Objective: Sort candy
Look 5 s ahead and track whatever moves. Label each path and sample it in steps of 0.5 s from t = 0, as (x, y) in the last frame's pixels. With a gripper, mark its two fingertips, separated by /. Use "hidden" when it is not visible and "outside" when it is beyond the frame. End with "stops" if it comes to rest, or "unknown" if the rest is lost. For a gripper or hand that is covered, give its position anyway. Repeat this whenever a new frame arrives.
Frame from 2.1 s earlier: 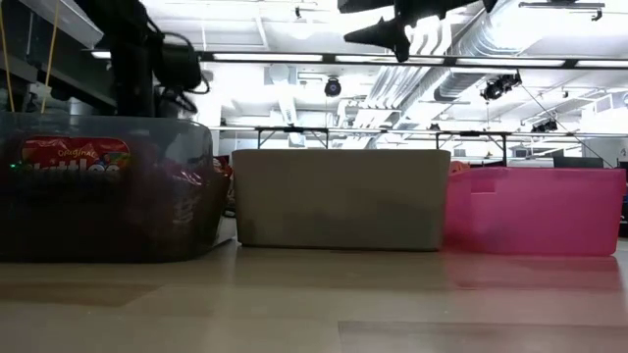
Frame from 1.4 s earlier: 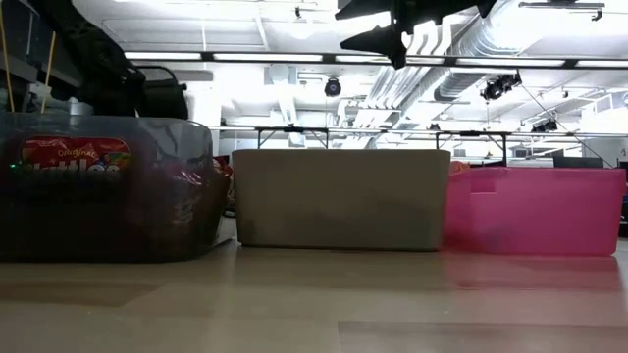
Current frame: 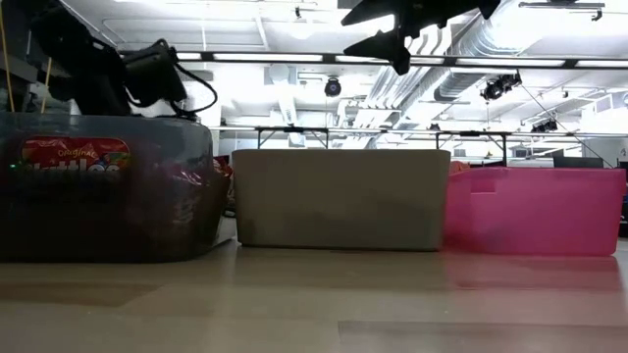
small silvery candy packet: hidden hidden hidden hidden hidden hidden (237, 94) (283, 63) (385, 79) (488, 96) hidden
robot's left gripper: (163, 222)/(163, 222) (177, 179)/(179, 177) (175, 179)/(168, 169) (178, 209)/(154, 212) (163, 231)/(131, 232) (155, 217)/(153, 217) (237, 102)/(237, 102) (284, 69)/(284, 69) (383, 78)/(383, 78) (490, 101)/(494, 97) (454, 106)/(469, 89)
robot's right gripper: (342, 26)/(346, 53) (342, 27)/(346, 54) (343, 30)/(347, 56) (344, 31)/(348, 58) (346, 36)/(351, 63) (348, 39)/(352, 65) (346, 17)/(347, 48) (347, 12)/(347, 44) outside stops

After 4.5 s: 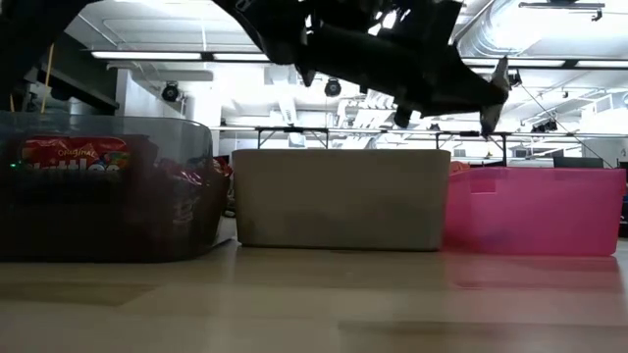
robot's left gripper: (490, 102)/(495, 97) (444, 104)/(457, 87) (319, 31)/(323, 9) (281, 44)/(283, 20) (281, 41)/(283, 21) (281, 42)/(283, 21) (279, 43)/(284, 18) (280, 43)/(284, 17) (280, 43)/(284, 17) (279, 45)/(284, 20) (279, 36)/(285, 10)
robot's right gripper: outside outside outside (372, 4)/(373, 31) (365, 9)/(367, 38) (385, 24)/(387, 56) outside outside outside outside outside

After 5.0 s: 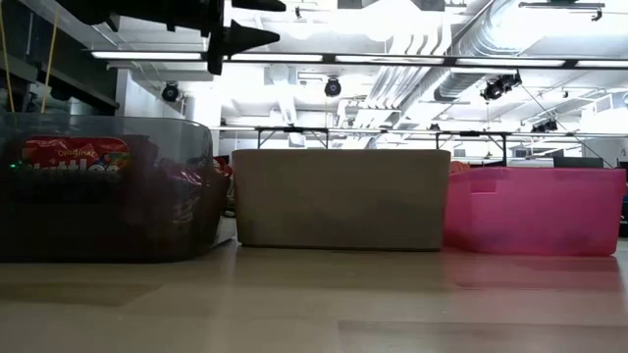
blue and silver candy container: hidden (503, 25) (506, 83) (502, 94) (541, 204) (554, 244) stops
robot's left gripper: (280, 35)/(285, 9) (279, 35)/(285, 9) (280, 34)/(285, 5) (280, 34)/(285, 5) (280, 35)/(285, 7) (285, 13)/outside outside outside outside outside outside
robot's right gripper: outside (517, 27)/(516, 28) (500, 82)/(500, 82) (485, 81)/(485, 81) (488, 83)/(487, 99) outside/(421, 4) outside outside outside outside outside/(366, 7)

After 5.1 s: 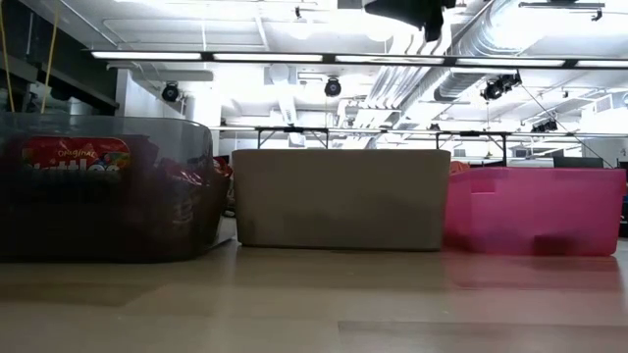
dark wrapped candy bar: hidden hidden hidden (258, 2) (259, 1) (274, 1) (370, 37) hidden hidden hidden hidden
robot's left gripper: outside outside outside outside outside outside (352, 43)/(352, 43) (461, 99)/(462, 98) (430, 90)/(442, 77) (284, 12)/outside (247, 10)/outside
robot's right gripper: outside/(366, 8) outside/(367, 18) outside/(367, 17) outside outside outside outside outside outside outside outside/(359, 9)

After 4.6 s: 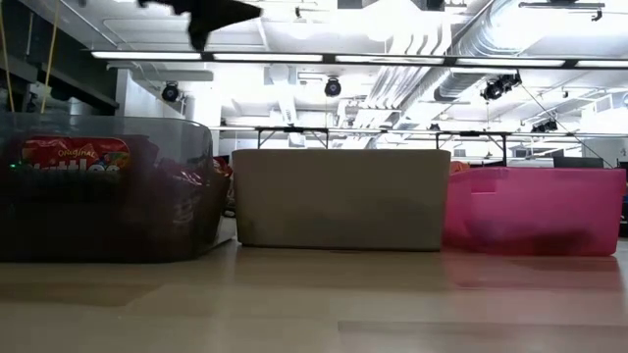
grey and red candy packet: hidden hidden hidden hidden hidden hidden (368, 36) (382, 15) (391, 6) (431, 66) (470, 127)
robot's left gripper: (264, 10)/outside (247, 9)/outside (247, 7)/outside (247, 16)/outside (246, 21)/(247, 2) outside outside (254, 35)/(253, 16) (271, 27)/(269, 3) (271, 29)/(269, 5) (271, 37)/(271, 15)
robot's right gripper: outside outside/(358, 13) (369, 68)/(387, 89) (385, 188)/(402, 193) (389, 230)/(404, 228) (388, 171)/(389, 171) (375, 23)/(375, 23) (390, 31)/(390, 31) (393, 14)/(392, 15) (445, 78)/(445, 79) (495, 141)/(500, 148)

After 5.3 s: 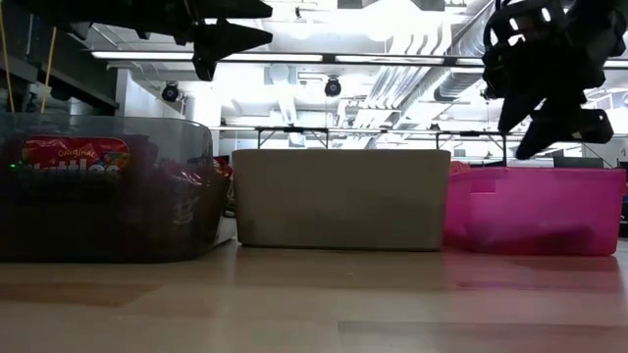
robot's left gripper: (272, 36)/(272, 14) (265, 13)/outside (263, 11)/outside (287, 38)/(291, 17) (325, 135)/(340, 128) (357, 180)/(371, 177) (369, 154)/(378, 152) (296, 139)/(296, 139) (250, 95)/(250, 95) (244, 109)/(244, 109) (243, 112)/(243, 112)
robot's right gripper: (500, 136)/(516, 159) (411, 16)/(409, 42) (393, 10)/(393, 32) (394, 6)/(393, 29) (401, 14)/(409, 29) (406, 22)/(416, 37) (408, 30)/(419, 42) (418, 108)/(422, 110) (366, 181)/(366, 181) (358, 214)/(358, 214) (373, 224)/(373, 224)

